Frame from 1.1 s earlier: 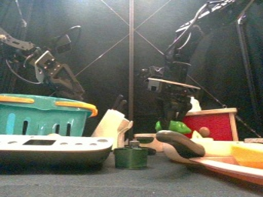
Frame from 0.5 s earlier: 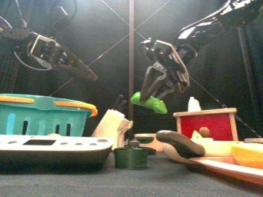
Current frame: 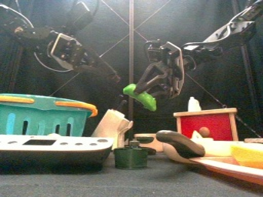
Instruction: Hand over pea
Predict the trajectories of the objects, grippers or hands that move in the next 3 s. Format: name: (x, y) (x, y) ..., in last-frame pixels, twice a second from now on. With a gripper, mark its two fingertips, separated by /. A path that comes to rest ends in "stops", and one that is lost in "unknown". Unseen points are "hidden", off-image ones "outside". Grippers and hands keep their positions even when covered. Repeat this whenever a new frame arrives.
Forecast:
green toy pea pod: (140, 97) (141, 99) (141, 99) (141, 101) (141, 103) stops
left gripper: (120, 78)/(116, 84) (130, 83)/(123, 90) (132, 96)/(125, 100) (133, 97)/(126, 98) (134, 95)/(127, 97) stops
right gripper: (135, 92)/(142, 95) (136, 94)/(142, 97) (135, 94)/(142, 97) (136, 97)/(142, 99) stops

